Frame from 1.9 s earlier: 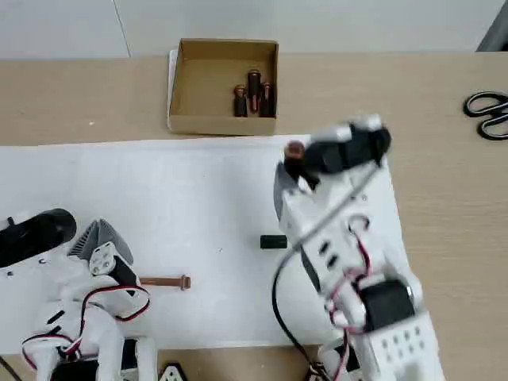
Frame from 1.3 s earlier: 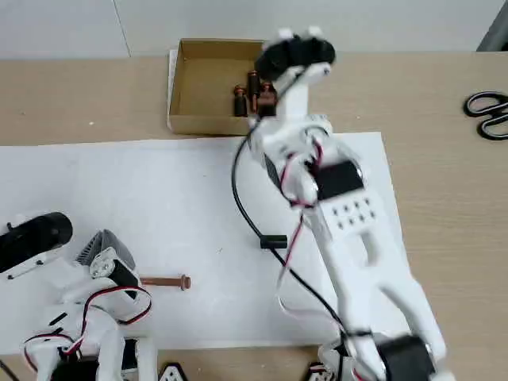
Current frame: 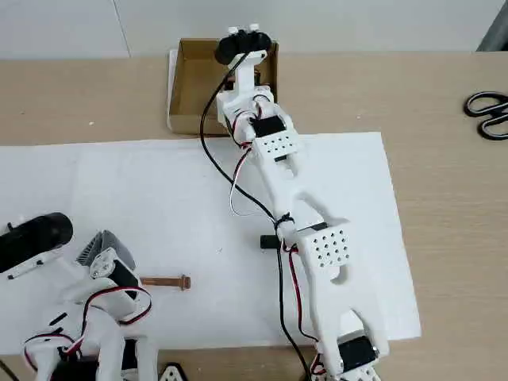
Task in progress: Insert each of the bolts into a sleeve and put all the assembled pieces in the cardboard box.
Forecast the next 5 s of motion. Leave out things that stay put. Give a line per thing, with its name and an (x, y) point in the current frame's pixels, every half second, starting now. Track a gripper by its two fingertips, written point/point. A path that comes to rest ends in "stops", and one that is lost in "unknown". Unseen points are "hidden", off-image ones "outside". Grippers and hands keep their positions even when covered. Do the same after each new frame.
left gripper: (100, 232)/(106, 230) (103, 239)/(110, 237) (103, 239)/(110, 237) (103, 239)/(110, 237) (103, 239)/(110, 237) (103, 239)/(110, 237) (101, 238)/(108, 237) (93, 236)/(99, 234) (85, 233)/(91, 231) (78, 231)/(84, 229) (78, 231)/(84, 229)
right gripper: (225, 98)/(239, 95) (224, 105)/(240, 100) (229, 106)/(244, 103) (233, 106)/(248, 106) (238, 107)/(254, 107) (247, 122)/(263, 119) (269, 171)/(282, 163) (271, 199)/(278, 184) (273, 227)/(273, 206) (275, 250)/(270, 224) (275, 252)/(271, 228)

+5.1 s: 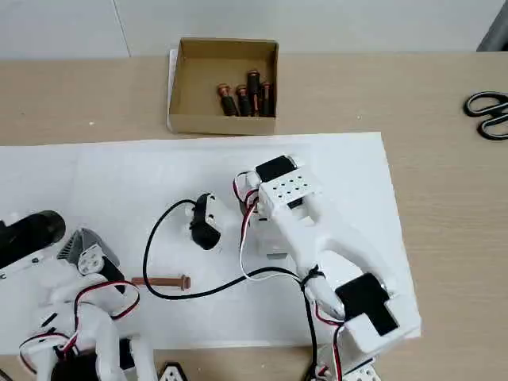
left gripper: (78, 231)/(84, 229) (78, 231)/(84, 229) (77, 230)/(83, 227) (73, 223)/(78, 220) (67, 197)/(74, 194) (99, 172)/(108, 171) (83, 163)/(102, 163) (106, 196)/(117, 207) (129, 230)/(132, 251) (141, 243)/(142, 268) (151, 252)/(151, 277)
right gripper: (275, 252)/(271, 229) (276, 247)/(273, 229) (279, 238)/(276, 223) (286, 225)/(284, 211) (314, 200)/(320, 188) (364, 194)/(378, 185) (373, 201)/(388, 193) (370, 215)/(385, 207) (367, 230)/(382, 221) (366, 234)/(380, 225) (364, 236)/(378, 227)

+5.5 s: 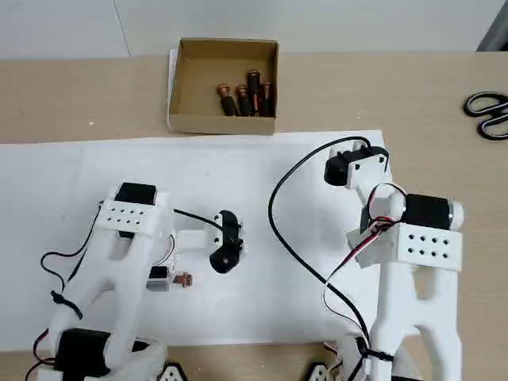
black sleeve: hidden hidden hidden hidden hidden hidden hidden hidden hidden (301, 215) (277, 222)
copper bolt: (164, 279) (164, 279) (164, 280) (164, 281) (163, 276) (163, 245) (163, 215) (156, 184) (129, 168) (108, 170) (130, 175)
left gripper: (161, 260)/(160, 286) (163, 262)/(161, 286) (165, 267)/(163, 286) (167, 272)/(166, 287) (168, 270)/(168, 281) (168, 239)/(170, 250) (168, 208)/(172, 218) (159, 174)/(167, 181) (126, 157)/(140, 160) (98, 162)/(118, 159) (117, 169)/(133, 159)
right gripper: (363, 237)/(377, 229) (363, 237)/(377, 229) (363, 237)/(377, 229) (363, 237)/(377, 229) (363, 237)/(377, 228) (362, 234)/(376, 225) (361, 231)/(376, 222) (332, 226)/(348, 219) (306, 220)/(326, 213) (287, 219)/(311, 213) (263, 224)/(287, 215)

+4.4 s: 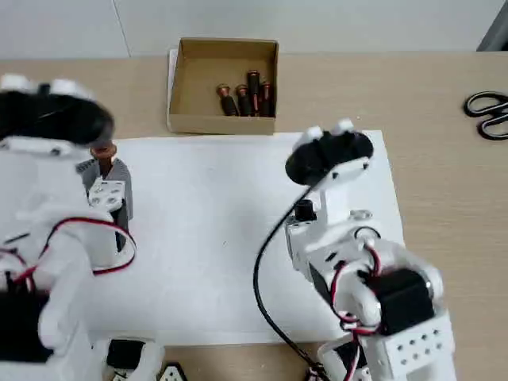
black sleeve: (305, 214) (283, 221) (254, 226) (236, 240) (231, 247) (229, 250) (229, 251) (228, 257) stops
copper bolt: (106, 169) (119, 172) (175, 186) (196, 204) (207, 213) (210, 218) (212, 220) (221, 247) (224, 250) (225, 252) (228, 254)
left gripper: (96, 161)/(117, 160) (106, 166)/(121, 156) (164, 182)/(179, 171) (184, 197)/(201, 189) (194, 204)/(211, 197) (197, 207)/(214, 199) (198, 209)/(216, 202) (207, 237)/(225, 238) (212, 239)/(229, 246) (211, 238)/(239, 264) (200, 226)/(231, 250)
right gripper: (292, 218)/(316, 213) (269, 223)/(293, 214) (240, 229)/(263, 219) (222, 243)/(244, 232) (217, 249)/(240, 238) (216, 253)/(238, 242) (217, 254)/(238, 243) (216, 264)/(237, 252) stops

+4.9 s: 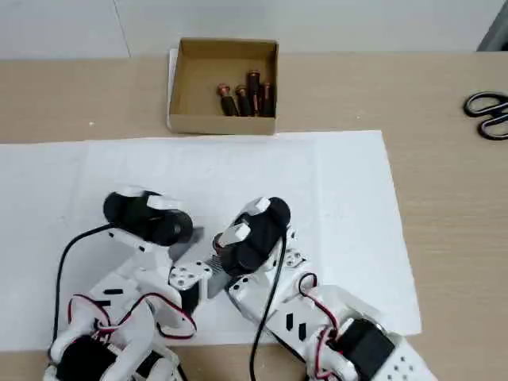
black sleeve: (228, 257) (234, 250) (255, 231) (277, 203) (291, 177) (296, 143) (283, 73) (265, 58) (251, 57) (247, 70) (243, 82)
copper bolt: (227, 256) (233, 248) (254, 229) (277, 200) (290, 174) (296, 140) (282, 69) (264, 56) (251, 55) (246, 68) (242, 79)
left gripper: (202, 229)/(232, 252) (192, 217)/(229, 240) (143, 186)/(159, 193) (113, 180)/(119, 180) (128, 204)/(134, 204) (146, 217)/(152, 219) (150, 218)/(156, 220) stops
right gripper: (215, 263)/(237, 252) (222, 256)/(244, 244) (241, 230)/(264, 222) (261, 198)/(285, 194) (274, 170)/(299, 169) (281, 136)/(304, 135) (269, 71)/(291, 67) (252, 59)/(272, 56) (241, 59)/(258, 56) (238, 72)/(255, 69) (235, 84)/(251, 81)

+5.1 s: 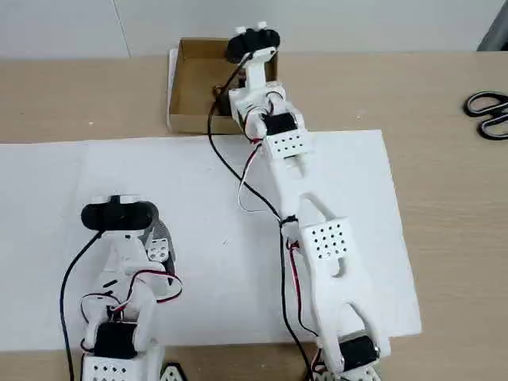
black sleeve: (242, 84) hidden hidden (244, 102) stops
copper bolt: (241, 82) hidden hidden (244, 98) stops
right gripper: (234, 87)/(250, 83) (229, 80)/(249, 75) (232, 55)/(251, 51) (246, 41)/(261, 39) (279, 43)/(293, 40) (312, 23)/(325, 22) (345, 60)/(356, 61) (379, 145)/(387, 148) (353, 229)/(360, 230) (337, 240)/(344, 240) (329, 246)/(336, 246)

